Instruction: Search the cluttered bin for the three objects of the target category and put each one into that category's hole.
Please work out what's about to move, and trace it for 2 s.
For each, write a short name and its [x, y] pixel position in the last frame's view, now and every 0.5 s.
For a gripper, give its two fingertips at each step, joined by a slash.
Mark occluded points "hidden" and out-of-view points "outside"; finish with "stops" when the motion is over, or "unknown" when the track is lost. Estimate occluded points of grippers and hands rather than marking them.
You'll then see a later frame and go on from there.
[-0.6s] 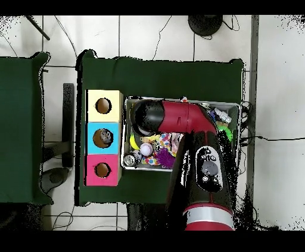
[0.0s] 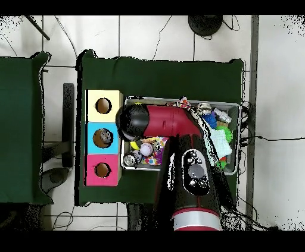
gripper: [140, 125]/[145, 128] [120, 126]/[125, 129] [118, 126]/[124, 129] [121, 126]/[126, 129] [121, 122]/[126, 125]

